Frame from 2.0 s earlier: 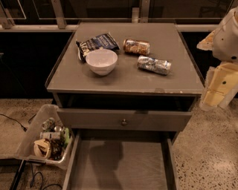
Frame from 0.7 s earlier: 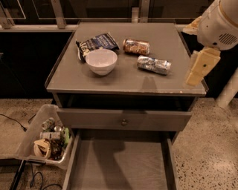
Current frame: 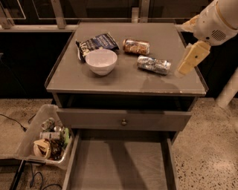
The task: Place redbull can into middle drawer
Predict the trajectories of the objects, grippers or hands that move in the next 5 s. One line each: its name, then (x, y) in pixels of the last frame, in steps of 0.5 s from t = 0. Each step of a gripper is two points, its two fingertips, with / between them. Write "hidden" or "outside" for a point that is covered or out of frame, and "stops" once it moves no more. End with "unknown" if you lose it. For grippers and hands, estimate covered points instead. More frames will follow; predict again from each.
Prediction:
robot gripper: (181, 27)/(178, 75) (179, 28)/(173, 71) (176, 32)/(168, 70) (173, 36)/(165, 71) (169, 42)/(160, 75) (166, 47)/(156, 80) (165, 50)/(155, 82) (164, 54)/(155, 81) (159, 61)/(154, 76) (159, 62)/(155, 74) (158, 62)/(155, 73)

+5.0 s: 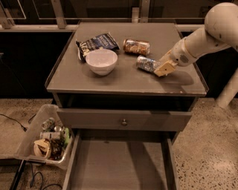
silver and blue Red Bull can: (152, 66) (157, 66) (163, 66) (170, 74) (174, 93) (173, 113) (168, 124) (155, 140) (142, 162) (134, 159) (131, 157)
robot gripper: (158, 62)/(155, 73) (164, 62)/(161, 74) (171, 62)/(168, 75) (179, 68)/(176, 85) (182, 87)/(178, 105) (181, 107)/(177, 126) (176, 119)/(172, 137) (163, 134)/(160, 151) (149, 156)/(147, 173) (141, 155)/(137, 171) (137, 153)/(133, 168)

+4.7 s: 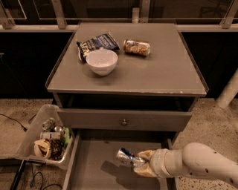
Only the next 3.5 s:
silver and blue Red Bull can: (131, 158) (130, 156) (129, 154) (129, 154) (130, 158) (128, 162) (128, 163) (127, 164)
robot gripper: (138, 155)/(134, 170) (137, 153)/(133, 167) (136, 150)/(132, 164) (136, 150)/(131, 163) (136, 155)/(131, 167) (135, 158)/(130, 170) (134, 159)/(130, 171) (134, 160)/(130, 172)

